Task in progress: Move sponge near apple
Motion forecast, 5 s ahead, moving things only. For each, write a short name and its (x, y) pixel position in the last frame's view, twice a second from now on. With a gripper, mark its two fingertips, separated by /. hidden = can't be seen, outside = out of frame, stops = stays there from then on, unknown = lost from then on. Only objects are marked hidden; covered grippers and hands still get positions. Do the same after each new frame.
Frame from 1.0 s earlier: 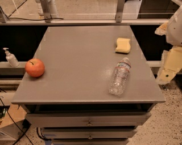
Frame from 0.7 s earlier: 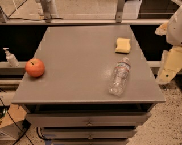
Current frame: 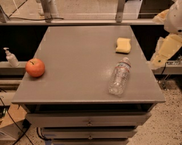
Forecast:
robot gripper with yellow fingers: (152, 67)/(153, 20) (145, 63)/(150, 20) (138, 58)/(147, 20) (130, 55)/(142, 20) (120, 52)/(134, 21) (118, 52)/(134, 22) (117, 52)/(133, 23) (114, 51)/(132, 26) (114, 52)/(132, 30) (115, 54)/(132, 33) (115, 56)/(133, 35)

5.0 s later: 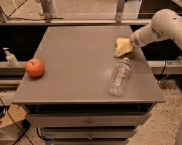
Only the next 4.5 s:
yellow sponge: (123, 46) (124, 43) (119, 38) (111, 32) (103, 28) (91, 34) (75, 44) (64, 56) (59, 62) (62, 69)
robot gripper with yellow fingers: (115, 56)/(133, 35) (118, 51)/(127, 39) (115, 46)/(121, 36) (109, 41)/(114, 29) (103, 38)/(107, 24) (92, 43)/(95, 28) (79, 54)/(79, 38) (68, 65)/(67, 48) (62, 71)/(61, 54) (63, 75)/(64, 51)

